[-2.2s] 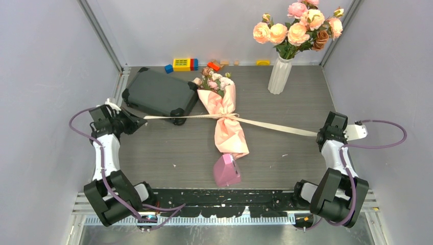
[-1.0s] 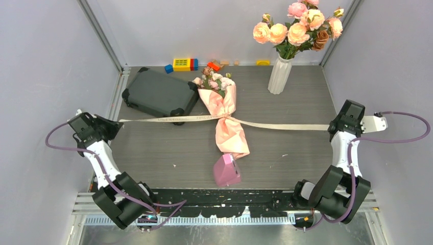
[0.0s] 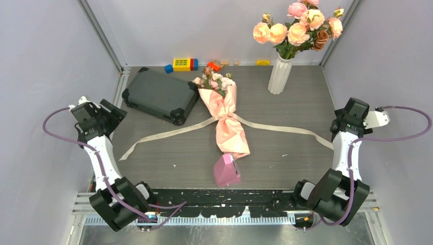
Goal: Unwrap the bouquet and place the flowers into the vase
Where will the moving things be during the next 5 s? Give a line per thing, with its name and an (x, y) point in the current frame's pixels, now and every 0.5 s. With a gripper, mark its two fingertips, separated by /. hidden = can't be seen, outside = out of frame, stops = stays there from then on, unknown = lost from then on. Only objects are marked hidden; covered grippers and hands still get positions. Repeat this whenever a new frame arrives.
peach paper-wrapped bouquet: (224, 113) (224, 113) (224, 113) (224, 113) (224, 113) (224, 113) (224, 113) (224, 113) (228, 113) (231, 113) (234, 113)
robot's left gripper: (116, 123)/(125, 112) (153, 118)/(167, 114) (194, 124)/(206, 122) (210, 120)/(221, 117) (212, 123)/(220, 120) (212, 124)/(221, 121) (216, 124)/(221, 122) stops
robot's right gripper: (344, 115)/(349, 130) (302, 106)/(311, 117) (251, 119)/(260, 124) (237, 112)/(243, 113) (225, 118)/(229, 118) (226, 116)/(231, 116) (227, 118)/(228, 118) (233, 116)/(233, 116) (237, 118)/(237, 118) (240, 117)/(240, 117) (245, 117)/(245, 117)

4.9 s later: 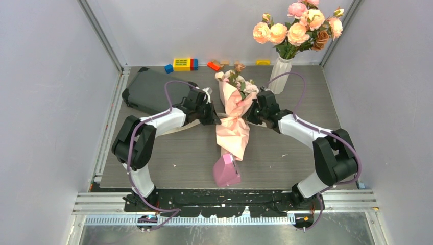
peach paper-wrapped bouquet: (234, 113) (230, 113) (226, 113) stops
robot's left gripper: (219, 122)/(219, 122) (210, 128)/(211, 128) stops
robot's right gripper: (245, 117)/(245, 117) (259, 112)/(260, 112) (246, 114)/(250, 114) (228, 112)/(231, 112) (226, 117)/(230, 116) (229, 118)/(230, 117) (234, 114)/(234, 114) (228, 117)/(230, 117) (227, 119)/(230, 118) (234, 116)/(234, 116) (240, 115)/(240, 115)

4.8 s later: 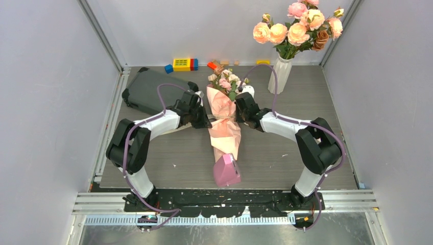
robot's right gripper: (239, 115)/(239, 115) (243, 120)/(243, 120) (241, 119)/(243, 119) (229, 114)/(234, 113) (227, 115)/(232, 114) (229, 115)/(229, 115) (234, 116)/(234, 116) (242, 117)/(242, 117) (247, 122)/(247, 122) (253, 122)/(254, 123) (248, 114)/(254, 116)

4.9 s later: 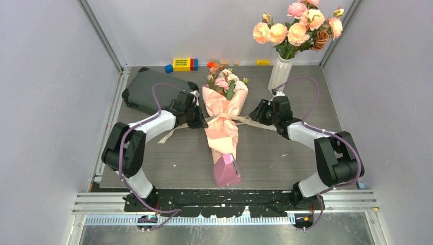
cream ribbon: (233, 119) (233, 119) (233, 119) (232, 118) (229, 117) (227, 117) stops
robot's left gripper: (207, 126)/(207, 126) (206, 126)/(207, 126) (206, 126)/(207, 126) (206, 125)/(206, 125) (199, 124)/(207, 124) (210, 101)/(222, 104) (235, 104)/(243, 111) (234, 111)/(239, 116) (236, 115)/(237, 115) (229, 114)/(229, 114) (220, 110)/(220, 110)
robot's right gripper: (250, 115)/(256, 117) (245, 114)/(251, 116) (246, 118)/(249, 118) (255, 118)/(255, 118) (258, 123)/(258, 123) (258, 119)/(258, 119) (259, 117)/(259, 117) (258, 117)/(258, 117) (259, 118)/(259, 118) (264, 120)/(264, 120) (266, 122)/(266, 122)

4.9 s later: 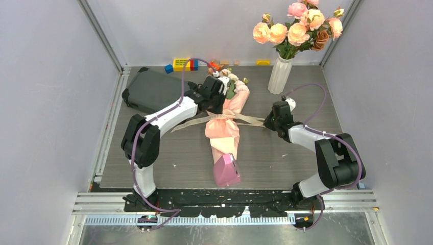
cream ribbon: (224, 118) (224, 120) (225, 121) (225, 121) (225, 121) (223, 121) (223, 121) (221, 121) (215, 122) (209, 125) (206, 127)
robot's left gripper: (221, 110)/(222, 110) (206, 111)/(207, 111) (197, 120)/(198, 120) (192, 116)/(202, 116) (229, 103)/(237, 107) (231, 113)/(236, 117) (231, 116)/(232, 117) (221, 110)/(222, 110) (185, 116)/(186, 116) (165, 133)/(166, 133) (159, 139)/(167, 134)
robot's right gripper: (266, 121)/(266, 121) (271, 125)/(271, 125) (273, 128)/(273, 128) (270, 129)/(272, 130) (269, 123)/(275, 127) (269, 125)/(276, 129) (268, 126)/(275, 129) (256, 119)/(264, 121) (232, 114)/(241, 113) (221, 118)/(231, 114) (230, 121)/(240, 117)

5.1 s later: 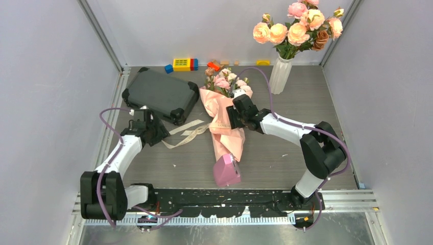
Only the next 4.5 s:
cream ribbon: (205, 128) (205, 128) (207, 127) (215, 126) (224, 131) stops
robot's left gripper: (161, 140)/(169, 134) (164, 140)/(172, 134) (164, 140)/(172, 135) (164, 140)/(172, 134) (162, 139)/(171, 134) (159, 140)/(171, 133) (161, 120)/(174, 116) stops
robot's right gripper: (232, 123)/(241, 120) (236, 118)/(245, 116) (244, 114)/(248, 114) (274, 120)/(276, 120) (290, 134)/(293, 136) (288, 124)/(300, 132) (260, 109)/(271, 112) (216, 126)/(227, 122) (212, 137)/(220, 128) (216, 135)/(221, 129)

